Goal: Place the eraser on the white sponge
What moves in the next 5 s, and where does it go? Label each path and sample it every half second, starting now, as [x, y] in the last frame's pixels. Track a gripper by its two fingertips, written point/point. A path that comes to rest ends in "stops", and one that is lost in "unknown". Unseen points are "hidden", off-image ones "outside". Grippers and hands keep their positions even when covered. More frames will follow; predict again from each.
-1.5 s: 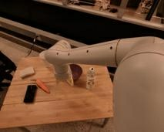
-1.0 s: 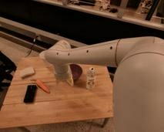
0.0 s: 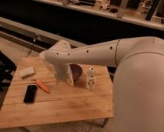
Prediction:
robot's right gripper: [57, 86]/[74, 85] [57, 87]/[74, 85] [57, 87]/[74, 85] [57, 87]/[74, 85] [57, 87]/[73, 85] [45, 93]/[61, 86] [30, 97]/[46, 86] [17, 102]/[34, 90] [12, 98]/[30, 90] [12, 98]/[30, 90] [11, 100]/[29, 93]

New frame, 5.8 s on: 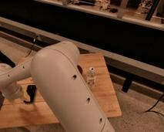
black eraser: [30, 94] [30, 94] [30, 94] [30, 94] [30, 94] [30, 94] [29, 94] [29, 93] [29, 92] stops
robot's right gripper: [12, 105]/[30, 101] [13, 104]/[31, 99] [16, 101]/[32, 96] [23, 99]/[39, 95] [20, 99]/[36, 96] [20, 99]/[36, 96] [10, 103]/[28, 98] [16, 98]/[33, 95] [21, 95]/[36, 93] [19, 96]/[35, 93] [17, 96]/[34, 93]

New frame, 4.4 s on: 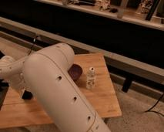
black eraser: [29, 91] [29, 91] [29, 91] [27, 90] [25, 87] [21, 80] [18, 76] hidden hidden hidden hidden
robot's right gripper: [20, 95]/[36, 93] [16, 96]/[33, 93] [20, 95]/[34, 93] [24, 94]/[27, 93] [21, 90]/[22, 89] [19, 82]/[21, 82] [16, 78]/[17, 78] [16, 73]/[17, 73] [16, 72]/[18, 71] [22, 73]/[23, 72] [25, 73]/[27, 73]

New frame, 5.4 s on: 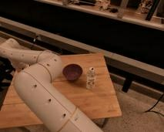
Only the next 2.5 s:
robot's right gripper: [25, 73]/[28, 73] [26, 73]/[28, 73] [26, 74]/[28, 73] [24, 74]/[29, 73] [19, 75]/[34, 71] [18, 75]/[35, 71]

